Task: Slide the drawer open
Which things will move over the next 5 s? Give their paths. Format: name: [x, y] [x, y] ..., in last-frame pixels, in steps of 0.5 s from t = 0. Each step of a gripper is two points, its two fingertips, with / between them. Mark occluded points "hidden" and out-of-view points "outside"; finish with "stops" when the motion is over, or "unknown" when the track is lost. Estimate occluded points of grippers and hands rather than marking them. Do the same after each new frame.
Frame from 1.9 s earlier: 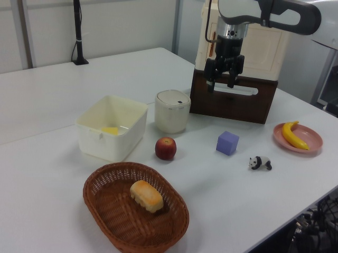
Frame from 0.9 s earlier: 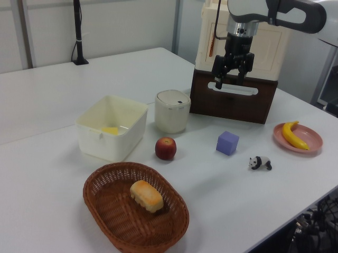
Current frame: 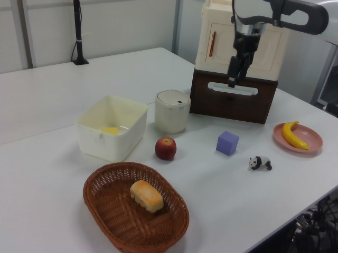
gripper: [241, 78]/[230, 87] [245, 74]/[240, 85] [241, 77]/[236, 90] [241, 79]/[235, 92] [236, 82]/[230, 96] [234, 85]/[228, 98] [233, 86]/[227, 99] [232, 86]/[226, 100] stops

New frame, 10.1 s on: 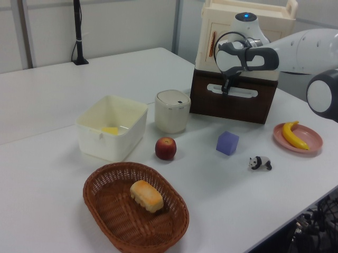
gripper: [226, 92]/[225, 95] [225, 97]/[224, 99] [223, 103]/[222, 104] [222, 106]/[221, 108] [218, 103]/[216, 111] [219, 100]/[211, 111] [213, 104]/[194, 112] [222, 90]/[200, 96] [245, 76]/[223, 77] [244, 76]/[222, 76] [241, 78]/[219, 78]

